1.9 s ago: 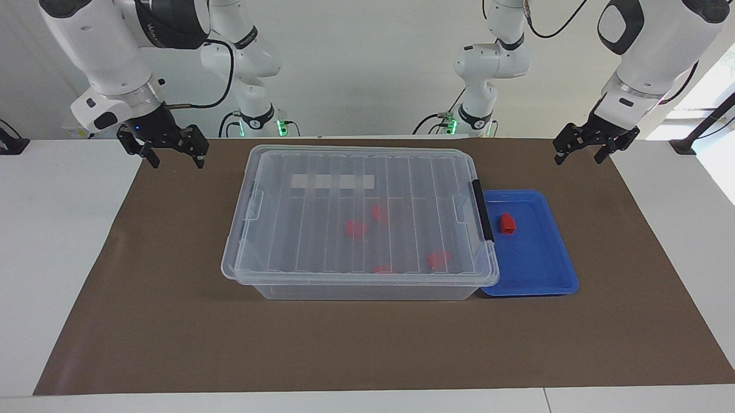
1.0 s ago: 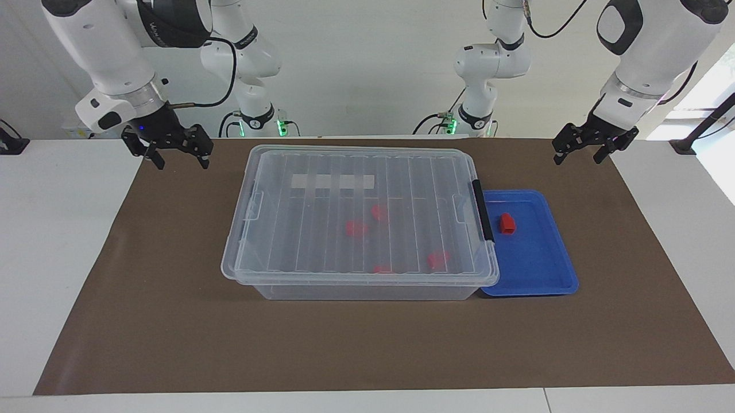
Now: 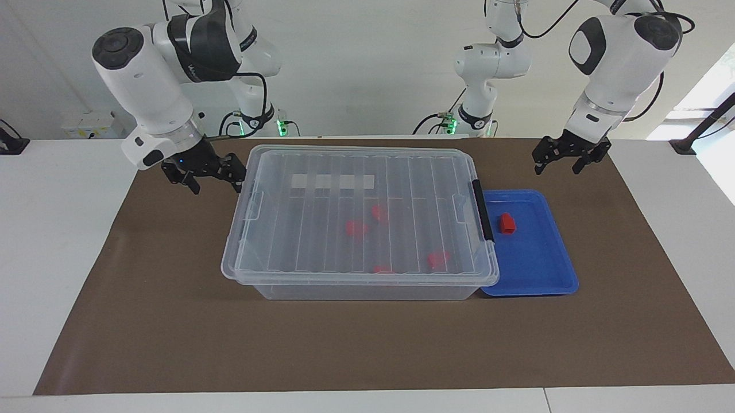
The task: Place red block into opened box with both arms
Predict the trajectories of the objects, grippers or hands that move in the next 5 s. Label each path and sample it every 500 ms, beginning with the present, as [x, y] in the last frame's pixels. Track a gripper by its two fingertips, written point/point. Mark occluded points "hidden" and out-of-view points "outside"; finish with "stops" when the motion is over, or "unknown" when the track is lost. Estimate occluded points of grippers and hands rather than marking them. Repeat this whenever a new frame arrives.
clear plastic lid: [361, 210] [361, 210] [361, 210] [361, 210] [357, 210] [349, 210] [341, 210] [323, 210] [306, 209] [290, 209] [285, 209]
red block: [506, 224] [506, 224] [506, 224] [506, 224] [507, 224] [510, 226] [511, 224] [523, 206] [510, 194] [472, 184] [441, 200]
robot's left gripper: [542, 171]/[577, 170] [514, 196]/[547, 196] [496, 219]/[526, 219] [493, 221]/[522, 221] [496, 226]/[525, 225] [503, 229]/[514, 228] [505, 228]/[515, 227] [521, 206]/[532, 205] [510, 189]/[523, 189] [464, 186]/[476, 186] [434, 203]/[446, 202]
robot's right gripper: [199, 190]/[238, 189] [214, 197]/[251, 196] [220, 202]/[256, 201] [217, 199]/[252, 200] [211, 199]/[246, 199] [199, 201]/[235, 201] [189, 202]/[225, 200] [174, 203]/[211, 201] [152, 203]/[189, 200] [140, 202]/[177, 199] [135, 201]/[172, 199]

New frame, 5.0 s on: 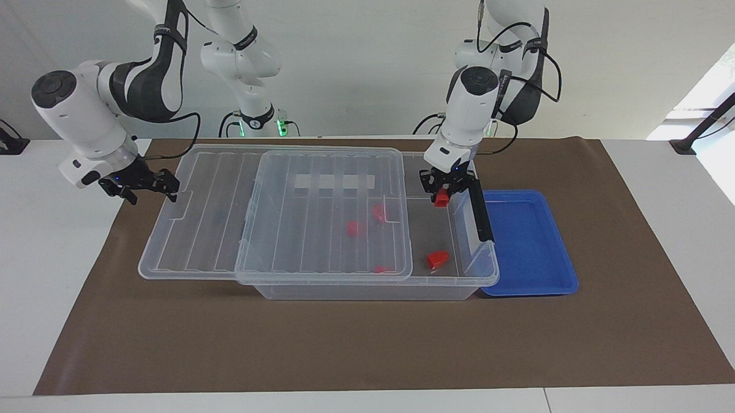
clear plastic lid: [285, 209] [284, 209] [284, 209] [284, 209] [284, 209] [284, 209] [284, 209] [284, 209] [284, 209] [284, 209] [301, 210]
red block: [441, 198] [435, 215] [430, 225] stops
robot's left gripper: [435, 201]/[446, 201] [428, 219]/[440, 219] [423, 230]/[434, 230] [418, 229]/[438, 229] [424, 202]/[456, 201] [465, 174]/[499, 171] [537, 174]/[575, 171] [552, 170]/[589, 167] [561, 167]/[599, 165] stops
robot's right gripper: [136, 201]/[172, 199] [135, 201]/[172, 199] [130, 201]/[168, 199] [122, 192]/[163, 190] [120, 178]/[161, 177] [115, 170]/[157, 170] [105, 174]/[134, 173] [125, 191]/[125, 191] [148, 196]/[149, 196] [162, 198]/[162, 198] [179, 201]/[180, 201]

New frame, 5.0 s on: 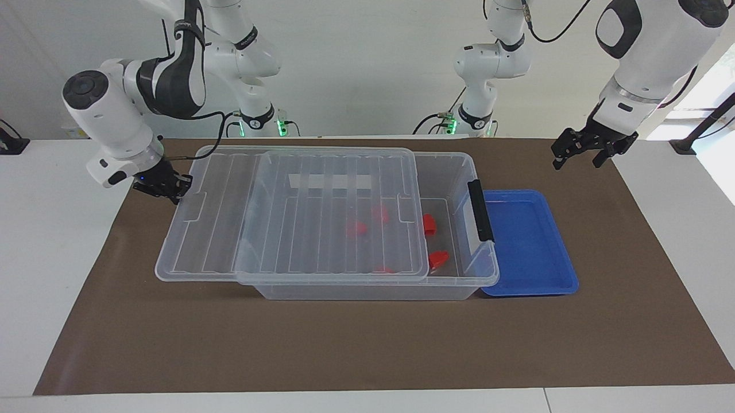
clear plastic lid: [300, 210] [318, 210] [331, 209] [341, 210] [347, 210] [349, 210] [360, 210] stops
robot's right gripper: [178, 201]/[178, 201] [194, 205]/[194, 205] [211, 205]/[211, 205] [217, 206]/[218, 206] [226, 206]/[226, 206] [228, 206]/[228, 206] [238, 205]/[238, 205] [238, 205]/[240, 205] [216, 198]/[237, 198] [191, 170]/[231, 171] [161, 146]/[204, 146]

